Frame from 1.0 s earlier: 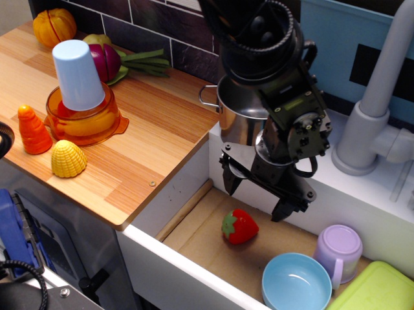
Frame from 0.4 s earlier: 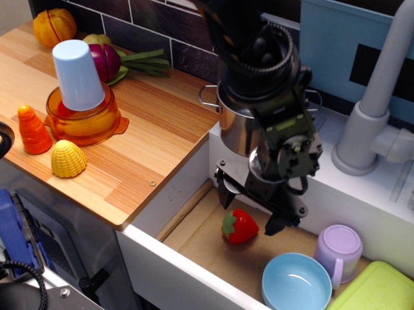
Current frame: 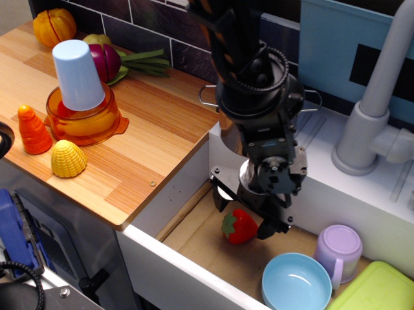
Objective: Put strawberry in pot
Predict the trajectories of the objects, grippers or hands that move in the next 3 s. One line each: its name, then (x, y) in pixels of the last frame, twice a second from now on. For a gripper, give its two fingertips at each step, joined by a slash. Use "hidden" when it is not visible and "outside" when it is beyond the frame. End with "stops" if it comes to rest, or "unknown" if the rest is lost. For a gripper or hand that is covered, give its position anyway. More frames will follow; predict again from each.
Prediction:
red toy strawberry: (240, 227) (240, 228) (238, 223) (237, 173) (268, 81) (260, 73) (266, 127)
black robot gripper: (220, 211)/(261, 238) (218, 224)/(257, 248) (218, 223)/(255, 242) (210, 173)/(253, 198) (235, 80)/(284, 111) (236, 71)/(273, 102) (202, 70)/(233, 109)

